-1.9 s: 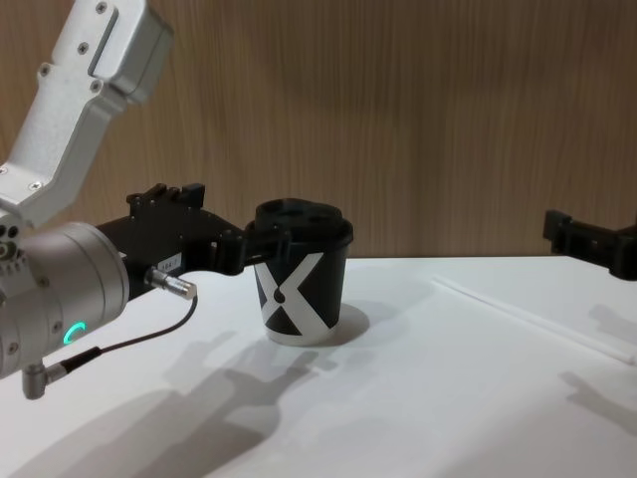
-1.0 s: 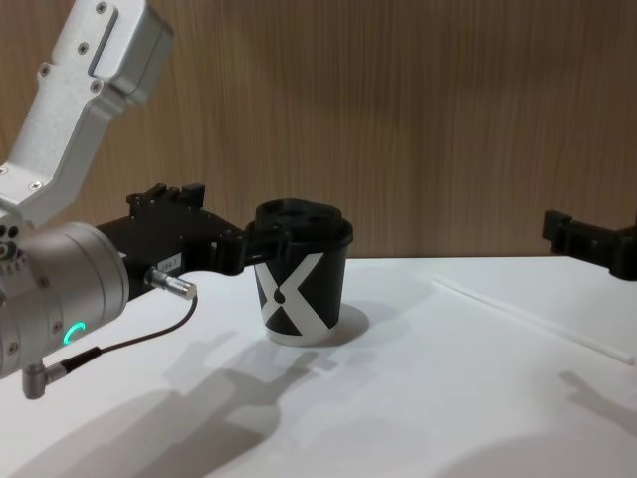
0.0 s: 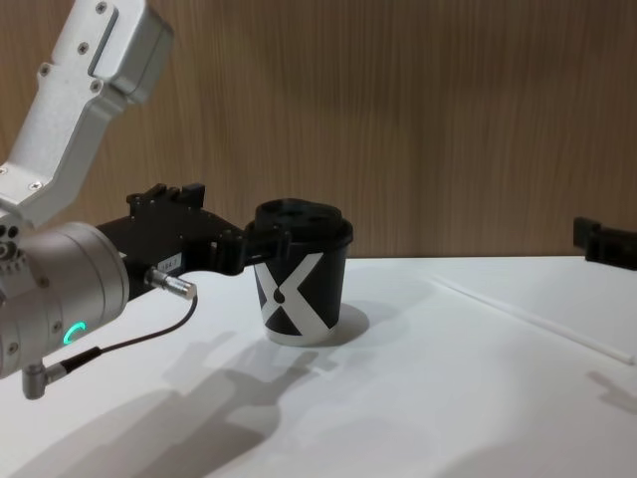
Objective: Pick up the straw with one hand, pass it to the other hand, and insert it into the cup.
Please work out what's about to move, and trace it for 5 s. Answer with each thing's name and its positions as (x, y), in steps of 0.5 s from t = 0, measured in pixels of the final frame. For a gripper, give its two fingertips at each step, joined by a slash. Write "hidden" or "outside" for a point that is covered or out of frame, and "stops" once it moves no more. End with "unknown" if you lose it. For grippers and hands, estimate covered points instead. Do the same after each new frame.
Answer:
right gripper: (582, 233)/(635, 216) (536, 254)/(614, 229) (541, 251)/(616, 231) (554, 268)/(625, 247) (556, 278)/(624, 258) (557, 289)/(623, 269) (556, 302)/(620, 282) (553, 316)/(616, 296) (550, 328)/(611, 306) (548, 335)/(604, 314) (551, 337)/(592, 322)

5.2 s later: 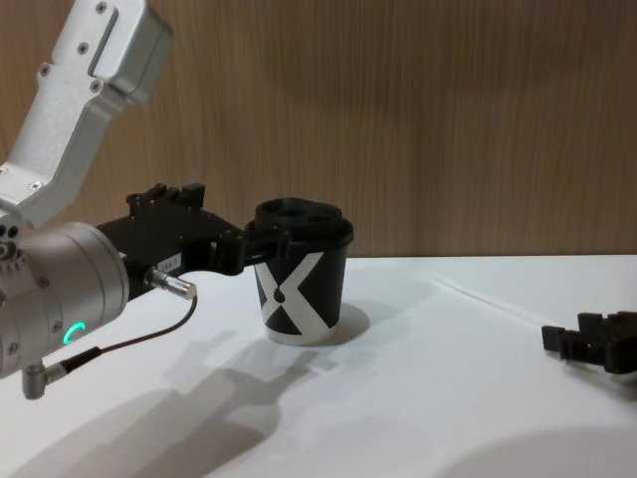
white straw: (533, 320) (533, 321) (530, 306) (523, 234) (504, 100) (488, 0) hidden hidden hidden hidden hidden
left gripper: (284, 242)/(196, 195) (284, 242)/(196, 195) (284, 242)/(196, 195) (284, 242)/(196, 195) (284, 242)/(196, 195) (284, 242)/(196, 195) (283, 231)/(195, 189) (283, 203)/(193, 172) (299, 132)/(210, 115) (318, 71)/(235, 71) outside
right gripper: (551, 339)/(587, 325) (572, 342)/(588, 336) (583, 328)/(593, 325) (579, 262)/(589, 259) (563, 131)/(574, 129) (546, 30)/(558, 28) outside outside outside outside outside

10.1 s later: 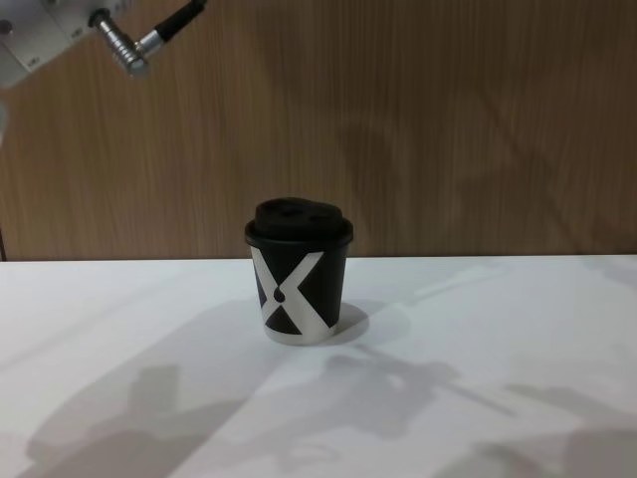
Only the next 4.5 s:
white straw: hidden hidden (343, 15) (335, 54) (322, 71) (319, 95) (320, 112) (323, 139) (328, 173) (331, 193)
left gripper: outside outside outside (352, 4)/(342, 3) (340, 29)/(330, 27) (338, 55)/(328, 53) (339, 74)/(329, 73) (343, 86)/(318, 84) (350, 94)/(300, 91) (354, 99)/(289, 95)

